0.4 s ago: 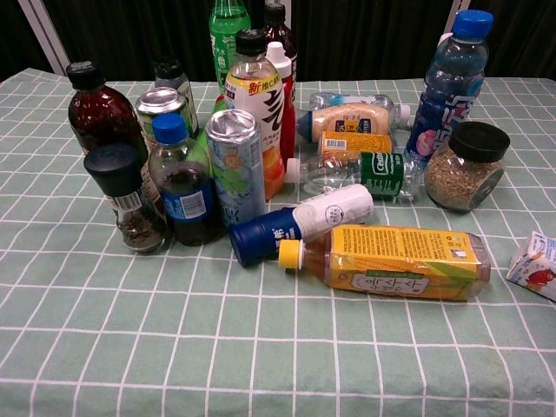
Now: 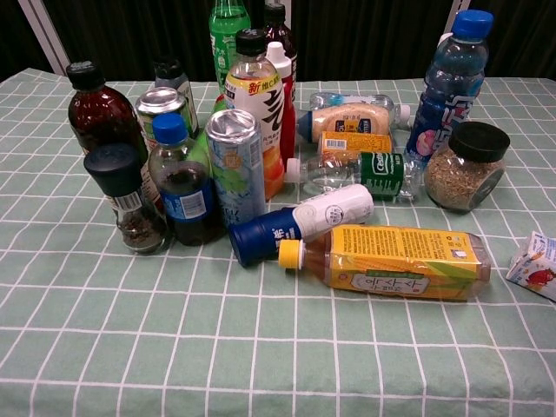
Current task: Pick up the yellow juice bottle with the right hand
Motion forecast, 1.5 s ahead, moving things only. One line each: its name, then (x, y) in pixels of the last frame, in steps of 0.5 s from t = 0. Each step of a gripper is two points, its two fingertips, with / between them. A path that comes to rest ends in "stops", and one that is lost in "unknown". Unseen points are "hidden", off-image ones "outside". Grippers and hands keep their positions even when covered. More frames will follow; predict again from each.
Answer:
yellow juice bottle: (387, 262) (387, 262) (379, 258) (348, 181)
right gripper: outside (376, 169)/(438, 294) (352, 211)/(396, 286) (326, 131)/(374, 226)

